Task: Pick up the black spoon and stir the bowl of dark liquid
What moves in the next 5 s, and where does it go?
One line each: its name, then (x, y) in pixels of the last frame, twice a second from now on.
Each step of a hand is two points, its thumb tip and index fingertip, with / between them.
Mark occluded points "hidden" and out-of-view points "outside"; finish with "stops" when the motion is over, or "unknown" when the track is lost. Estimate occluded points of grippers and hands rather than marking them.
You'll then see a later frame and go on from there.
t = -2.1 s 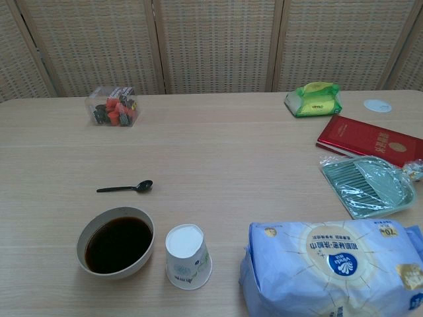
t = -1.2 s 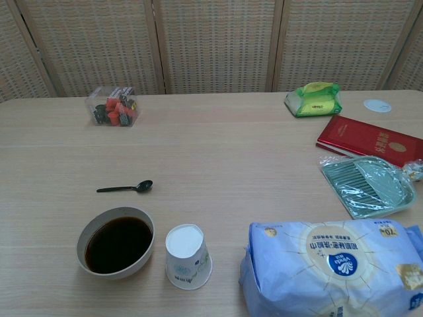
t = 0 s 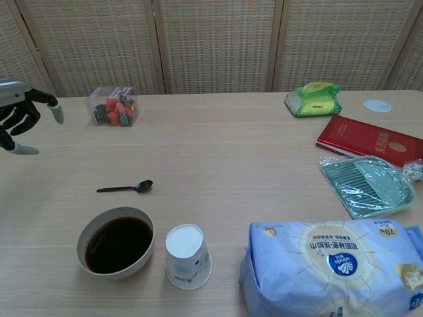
black plastic spoon: (127, 188) (127, 188) (127, 188) (127, 188) (127, 188) (127, 188) (126, 189) (119, 191) (111, 176) (104, 151) (105, 165)
left robot hand: (38, 152)/(61, 124) (74, 170)/(84, 152) (95, 180)/(102, 168) (106, 187)/(111, 178) (106, 192)/(112, 185) (109, 193)/(113, 186) (110, 192)/(112, 187) (103, 191)/(104, 188) (94, 174)/(96, 170) (87, 146)/(89, 142) (92, 145)/(96, 143)

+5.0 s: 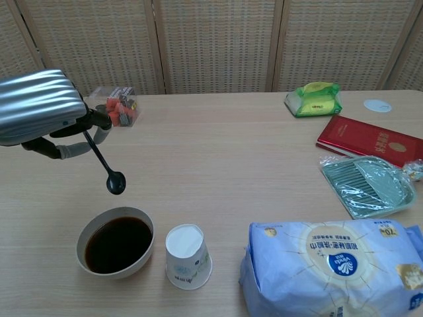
black plastic spoon: (105, 165) (102, 192) (108, 216) (123, 226) (129, 223) (126, 226) (130, 230) (123, 226) (120, 227) (128, 223) (118, 224)
left robot hand: (92, 145)/(96, 143) (94, 166)/(98, 166) (102, 188)/(107, 187) (119, 200)/(124, 198) (125, 197)/(130, 196) (121, 200)/(127, 199) (127, 206)/(132, 205) (118, 200)/(124, 199) (114, 199)/(120, 198) (121, 196)/(127, 194) (110, 195)/(116, 194)

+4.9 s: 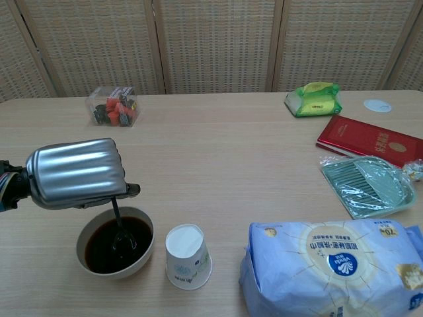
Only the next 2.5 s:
black plastic spoon: (119, 223) (116, 228) (114, 232) stops
left robot hand: (110, 194)/(116, 193) (109, 200)/(115, 198) (95, 197)/(110, 189) (85, 184)/(99, 168) (0, 132)/(10, 112) outside

